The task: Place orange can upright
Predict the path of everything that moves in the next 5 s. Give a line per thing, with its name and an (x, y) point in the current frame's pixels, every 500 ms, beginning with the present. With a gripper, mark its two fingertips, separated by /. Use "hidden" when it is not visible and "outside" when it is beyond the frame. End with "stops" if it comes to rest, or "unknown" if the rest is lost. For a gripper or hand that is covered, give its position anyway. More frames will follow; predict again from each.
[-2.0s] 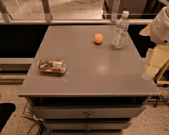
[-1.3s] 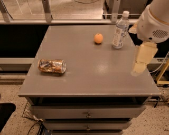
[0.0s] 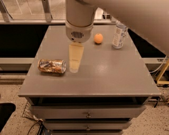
robot gripper: (74, 71)/(79, 32) (61, 75)/(68, 37) (61, 74)/(67, 36) (51, 73)/(59, 38) (41, 74)/(52, 41) (38, 78)/(53, 47) (38, 80)/(55, 51) (41, 80)/(57, 52) (44, 80)/(56, 55) (47, 76)/(54, 60) (47, 74)/(54, 61)

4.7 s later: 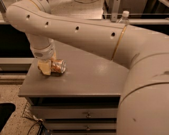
orange can: (52, 66) (52, 66) (52, 66) (56, 60) (60, 57) (61, 57) (65, 51) (67, 45) (65, 45) (58, 46) (52, 47)
robot gripper: (47, 74)/(53, 61) (47, 74)/(54, 61) (48, 74)/(54, 61) (50, 67)/(57, 55) (53, 65)/(59, 52) (54, 63)/(59, 51) (57, 55)/(61, 45) (59, 47)/(64, 39) (57, 46)/(62, 39) (50, 48)/(55, 39) (44, 50)/(49, 40)

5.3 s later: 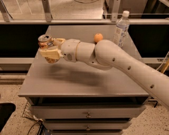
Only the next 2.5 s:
orange can: (49, 49) (47, 52) (47, 55) stops
robot gripper: (40, 52)/(46, 42) (38, 55)/(44, 45) (39, 57)/(44, 48) (38, 57)/(44, 48) (38, 57)/(43, 48) (34, 62)/(49, 44)

